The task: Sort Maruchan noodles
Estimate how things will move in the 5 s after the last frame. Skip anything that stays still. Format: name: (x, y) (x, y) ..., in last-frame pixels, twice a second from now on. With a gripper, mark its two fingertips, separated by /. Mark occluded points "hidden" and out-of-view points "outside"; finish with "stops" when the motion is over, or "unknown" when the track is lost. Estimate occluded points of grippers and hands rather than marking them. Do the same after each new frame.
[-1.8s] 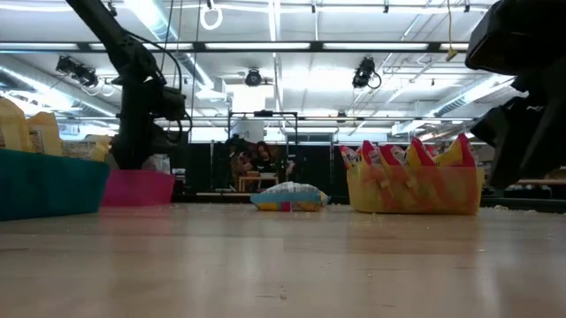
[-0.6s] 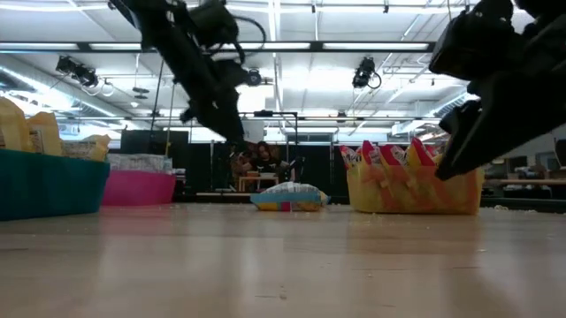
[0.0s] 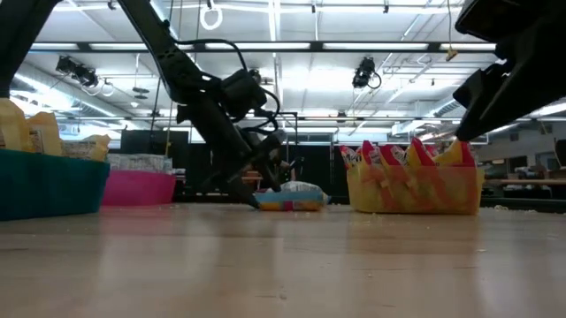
blue and yellow noodle packet: (290, 197) (264, 165) (237, 133) (127, 128) (139, 169) (152, 178) (142, 167) (142, 172) (143, 175) (147, 174) (151, 174)
pink plastic basket: (135, 188) (135, 188) (135, 188) (136, 188) (137, 188) (152, 188) (139, 188) (139, 188) (140, 188) stops
robot's left gripper: (254, 216)/(275, 205) (277, 205)/(279, 203) (235, 117)/(235, 117) (128, 110)/(128, 110) (146, 153)/(145, 154) (162, 162)/(162, 163) (148, 141)/(146, 146) (116, 146)/(124, 148) (115, 180)/(120, 181) (137, 182)/(141, 183) (108, 176)/(115, 178)
robot's right gripper: (481, 128)/(458, 140) (481, 125)/(457, 137) (498, 125)/(469, 135) (469, 128)/(448, 136) (487, 132)/(462, 139) (464, 137)/(446, 143) (461, 137)/(443, 143) (458, 133)/(443, 142) (473, 133)/(455, 143) (484, 133)/(463, 146) (484, 132)/(465, 146)

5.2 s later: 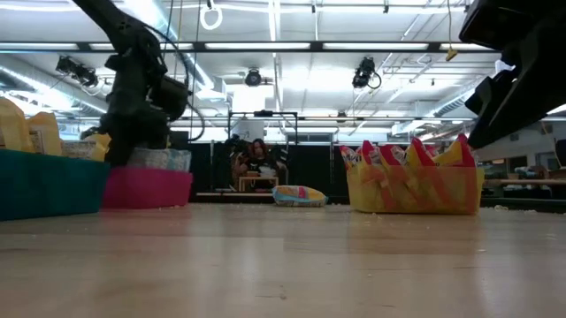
blue and yellow noodle packet: (300, 196) (300, 196) (300, 196) (300, 196) (300, 196) (300, 196) (300, 196) (297, 196) (243, 197) (241, 197) (222, 189)
blue and yellow noodle packet: hidden hidden (146, 174) (144, 174) (126, 176) stops
pink plastic basket: (145, 188) (156, 188) (166, 188) (166, 188) (147, 188) stops
robot's left gripper: (107, 174)/(115, 172) (209, 163)/(214, 161) (201, 130)/(208, 128) (190, 177)/(195, 176) (169, 178)/(174, 179) (233, 129)/(236, 128) (282, 162)/(292, 162) (282, 190)/(288, 194) (235, 165)/(234, 168) (266, 142)/(276, 157) (259, 182)/(273, 201)
robot's right gripper: (492, 132)/(470, 147) (495, 128)/(475, 146) (504, 126)/(482, 144) (485, 128)/(467, 144) (526, 115)/(501, 138) (478, 121)/(461, 135) (464, 127)/(450, 140) (479, 121)/(462, 137) (510, 116)/(485, 135) (482, 129)/(459, 132) (521, 144)/(485, 145)

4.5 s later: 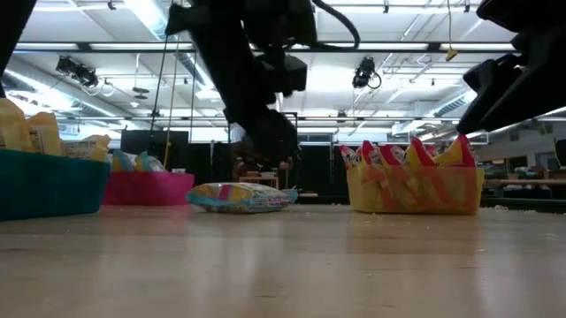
blue and yellow noodle packet: (241, 197) (222, 189) (204, 180) (173, 114) (173, 144) (172, 157) (169, 160) (162, 164) (168, 165) (175, 173) (176, 174)
robot's left gripper: (266, 142)/(276, 157) (259, 182)/(273, 201) (218, 205)/(219, 208) (186, 102)/(188, 103) (186, 134)/(188, 133) (183, 147)/(186, 146) (186, 142)/(189, 140) (151, 155)/(154, 155) (162, 157)/(164, 158) (166, 174)/(169, 176) (156, 155)/(167, 159)
robot's right gripper: (482, 129)/(459, 132) (521, 144)/(485, 145) (512, 145)/(477, 144) (465, 133)/(439, 131) (460, 137)/(436, 137) (467, 134)/(443, 138) (478, 134)/(451, 140) (500, 132)/(467, 139) (472, 137)/(446, 142) (438, 132)/(420, 139) (450, 110)/(434, 115)

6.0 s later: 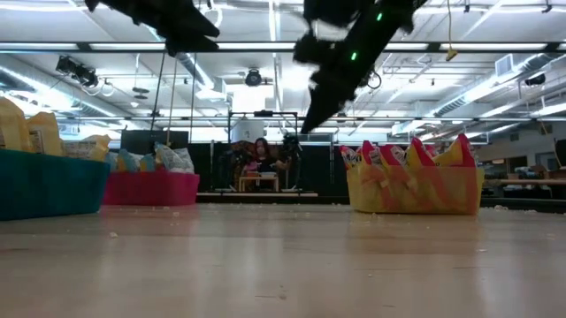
yellow basket of red and yellow noodle packets: (414, 183) (448, 183) (482, 184) (502, 184) stops
robot's left gripper: (219, 49)/(222, 36) (170, 19)/(169, 8) outside (177, 21)/(176, 12) (144, 22)/(144, 21) (152, 60)/(151, 60) (150, 62)/(149, 61) (145, 60)/(144, 59) (148, 65)/(147, 64) stops
robot's right gripper: (303, 130)/(306, 128) (354, 184)/(357, 179) (381, 162)/(384, 164) (328, 81)/(328, 87) (340, 71)/(339, 72) (408, 56)/(408, 56) (435, 70)/(434, 70) (440, 81)/(438, 83) stops

